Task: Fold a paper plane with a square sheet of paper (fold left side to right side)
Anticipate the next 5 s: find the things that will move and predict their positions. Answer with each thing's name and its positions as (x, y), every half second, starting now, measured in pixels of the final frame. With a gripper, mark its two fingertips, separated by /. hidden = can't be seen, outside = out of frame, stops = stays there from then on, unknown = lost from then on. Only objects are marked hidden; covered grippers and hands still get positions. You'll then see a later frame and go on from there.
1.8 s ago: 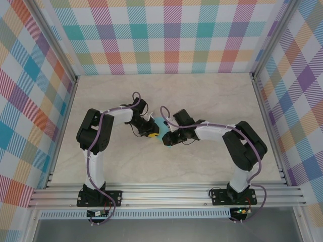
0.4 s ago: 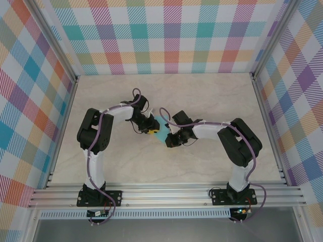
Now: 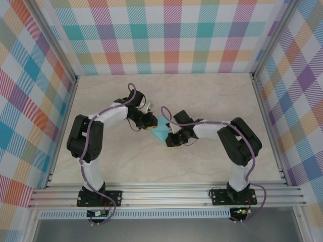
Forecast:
robot's left gripper: (156, 127)/(158, 127) (163, 141)/(164, 140) (162, 142)/(163, 142) (158, 136)/(159, 136) (149, 130)/(150, 129) (158, 128)/(160, 128) (160, 134)/(161, 134) (160, 134)/(161, 134) (160, 134)/(161, 134) (155, 126)/(161, 124) (148, 128)/(155, 124)
robot's right gripper: (167, 145)/(167, 145) (167, 146)/(167, 146) (167, 146)/(167, 146) (167, 146)/(167, 146) (167, 145)/(167, 145) (168, 145)/(168, 145) (168, 145)/(168, 145) (170, 147)/(170, 147) (172, 148)/(172, 148) (178, 144)/(182, 144) (169, 133)/(174, 133)

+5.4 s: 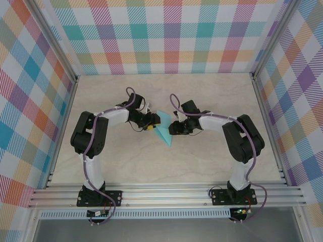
robot's left gripper: (156, 127)/(161, 124) (158, 125)/(160, 125) (158, 126)/(159, 125) (158, 125)/(160, 124) (155, 126)/(160, 124) (146, 121)/(153, 116) (153, 129)/(157, 127) (158, 129)/(161, 127) stops
robot's right gripper: (170, 132)/(175, 132) (164, 137)/(171, 133) (162, 142)/(168, 138) (163, 141)/(168, 138) (165, 140)/(167, 138) (166, 139)/(167, 139) (168, 139)/(169, 139) (168, 139)/(169, 138) (168, 139)/(169, 138) (167, 138)/(170, 138) (165, 132)/(170, 132)

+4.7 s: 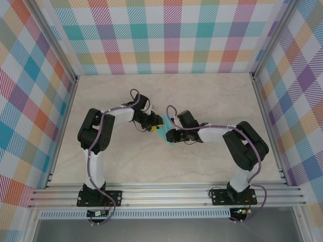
robot's right gripper: (167, 137)/(171, 137) (165, 133)/(171, 132) (165, 136)/(168, 136) (166, 135)/(167, 135) (167, 136)/(167, 136) (167, 136)/(167, 136) (168, 136)/(168, 136) (166, 135)/(168, 136) (167, 135)/(170, 136) (172, 125)/(175, 126) (169, 126)/(172, 127)

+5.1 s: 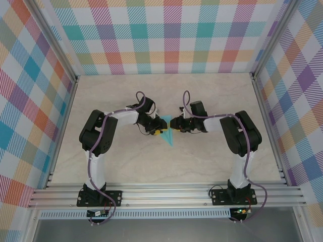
robot's left gripper: (163, 133)/(167, 130) (163, 133)/(167, 130) (163, 132)/(167, 130) (163, 133)/(167, 130) (163, 132)/(167, 130) (163, 133)/(167, 130) (163, 133)/(167, 130) (163, 133)/(167, 130) (163, 133)/(167, 130) (163, 132)/(167, 130) (165, 123)/(169, 121)

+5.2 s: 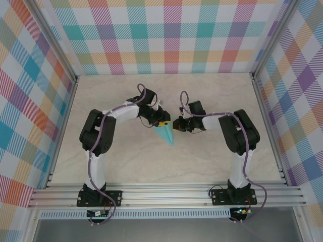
robot's right gripper: (172, 128)/(172, 128) (172, 128)/(172, 128) (172, 127)/(172, 127) (172, 122)/(174, 123) (164, 138)/(166, 139) (165, 141)/(167, 141) (167, 143)/(169, 143) (171, 149)/(172, 149) (168, 137)/(168, 137) stops

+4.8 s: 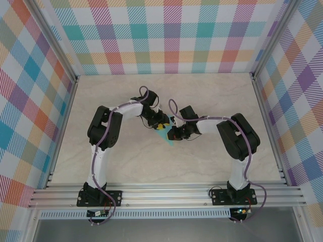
robot's left gripper: (164, 127)/(168, 125) (162, 119)/(166, 116) (154, 112)/(158, 109) (163, 128)/(166, 127) (169, 133)/(171, 132) (169, 134)/(170, 133) (168, 129)/(170, 128) (159, 109)/(162, 107) (151, 108)/(155, 105) (157, 122)/(162, 119) (161, 127)/(165, 125)
robot's right gripper: (168, 139)/(168, 139) (168, 139)/(168, 139) (168, 139)/(168, 139) (168, 139)/(168, 139) (168, 139)/(168, 139) (168, 139)/(168, 139) (169, 139)/(169, 139) (168, 139)/(168, 139) (170, 137)/(172, 137) (176, 127)/(182, 128) (171, 128)/(174, 129)

